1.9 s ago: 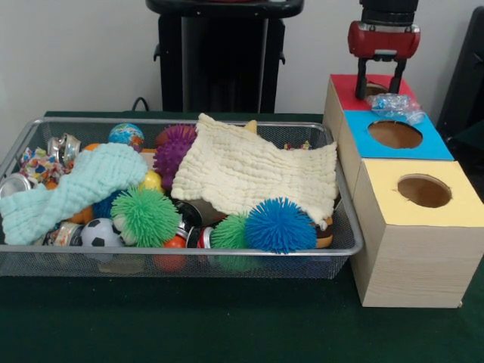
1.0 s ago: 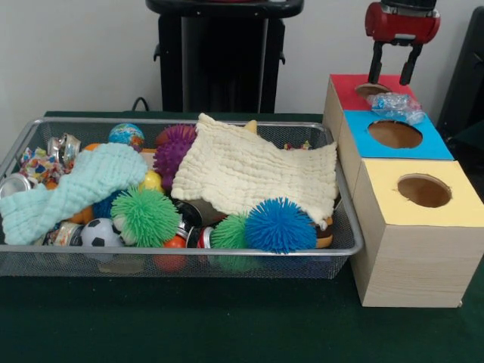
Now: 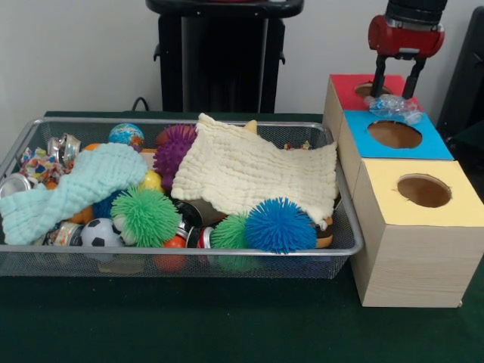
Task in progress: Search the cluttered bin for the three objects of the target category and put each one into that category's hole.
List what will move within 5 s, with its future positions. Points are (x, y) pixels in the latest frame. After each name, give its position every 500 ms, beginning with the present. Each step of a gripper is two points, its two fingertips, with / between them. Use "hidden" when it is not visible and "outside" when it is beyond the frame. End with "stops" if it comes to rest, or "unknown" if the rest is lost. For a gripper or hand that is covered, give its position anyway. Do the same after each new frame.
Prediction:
gripper: (399, 97)/(377, 96) (393, 95)/(371, 94) (385, 90)/(362, 90) (383, 92)/(359, 91) (383, 94)/(359, 94) (387, 94)/(363, 93) (391, 89)/(367, 89) (390, 90)/(367, 90) (387, 94)/(363, 94) (387, 96)/(364, 96) (388, 101)/(365, 101)

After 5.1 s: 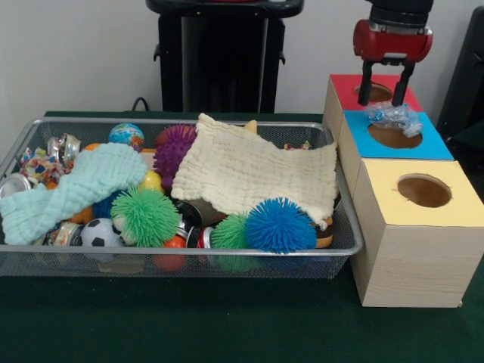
gripper: (388, 102)/(365, 101) (392, 116)/(368, 115) (393, 119)/(369, 118) (394, 125)/(370, 124) (393, 137)/(369, 136) (392, 137)/(369, 135) (376, 117)/(351, 115) (336, 110)/(308, 107) (286, 124)/(258, 121) (270, 140)/(245, 139) (268, 151)/(245, 151)

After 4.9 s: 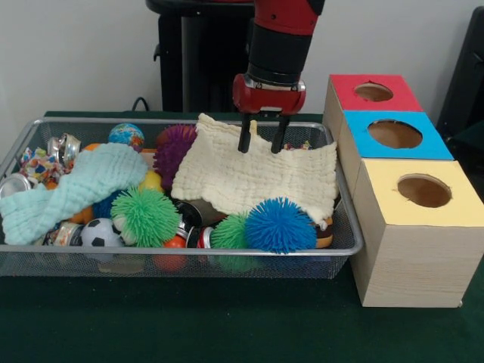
cream cloth: (255, 172) (255, 172) (254, 175) (253, 178) (253, 182) (243, 186) (225, 186) (223, 185) (222, 183) (169, 165) (133, 158)
green spiky ball with eyes: (145, 218) (145, 218) (145, 218) (145, 218) (145, 218) (143, 219) (122, 214) (121, 212) (121, 212) (125, 213) (127, 214)
purple spiky toy: (179, 154) (179, 154) (179, 154) (179, 154) (179, 154) (178, 154) (171, 152) (170, 152) (169, 152) (176, 153) (178, 153)
small orange ball: (170, 253) (170, 253) (170, 253) (170, 253) (170, 253) (169, 253) (137, 255) (136, 255) (135, 255) (142, 254) (145, 254)
gripper: (268, 151)/(245, 151) (268, 161)/(246, 161) (262, 180)/(240, 181) (260, 197)/(240, 199) (249, 202)/(249, 202) (235, 200)/(235, 200) (202, 193)/(202, 193) (201, 190)/(201, 190) (201, 184)/(201, 184) (155, 159)/(155, 159) (100, 128)/(100, 128)

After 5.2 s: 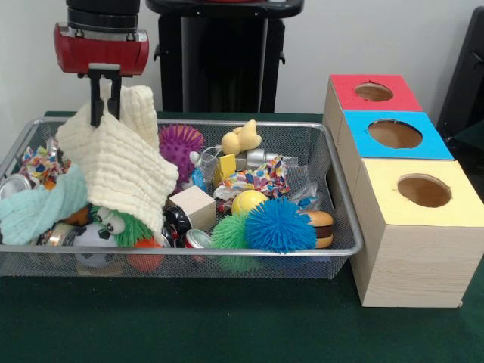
cream cloth: (123, 158) (139, 166) (165, 181) (164, 186) (164, 186) (164, 186) (166, 186) (161, 186) (152, 192) (145, 197) (138, 199)
gripper: (100, 127)/(100, 127) (131, 138)/(131, 138) (182, 148)/(154, 153) (185, 148)/(157, 153) (200, 148)/(173, 154) (235, 170)/(211, 176) (243, 180)/(224, 186) (220, 181)/(201, 187) (177, 188)/(177, 188) (147, 190)/(147, 190) (129, 191)/(129, 191)

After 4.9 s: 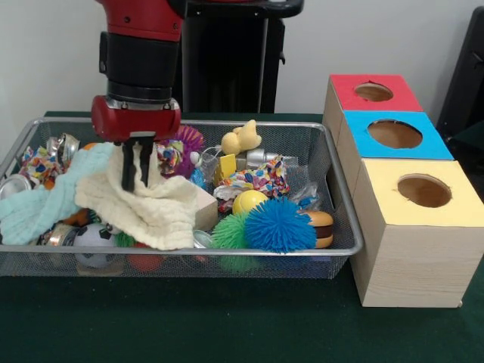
gripper: (135, 191)/(135, 191) (115, 196)/(115, 196) (119, 201)/(88, 205) (124, 202)/(94, 207) (175, 162)/(144, 170) (236, 111)/(207, 118) (282, 93)/(256, 99) (295, 109)/(272, 113) (267, 126)/(244, 130) (213, 136)/(188, 139) (209, 150)/(185, 153)

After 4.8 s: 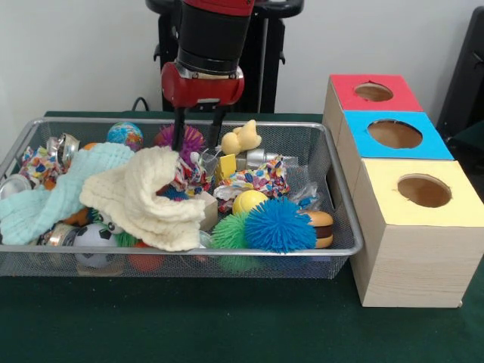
gripper: (204, 148)/(180, 151) (219, 151)/(195, 155) (222, 155)/(199, 159) (219, 159)/(197, 164) (209, 161)/(187, 166) (199, 166)/(178, 171) (197, 169)/(176, 174) (192, 170)/(168, 174) (201, 169)/(177, 173) (216, 166)/(192, 170) (227, 172)/(204, 176)

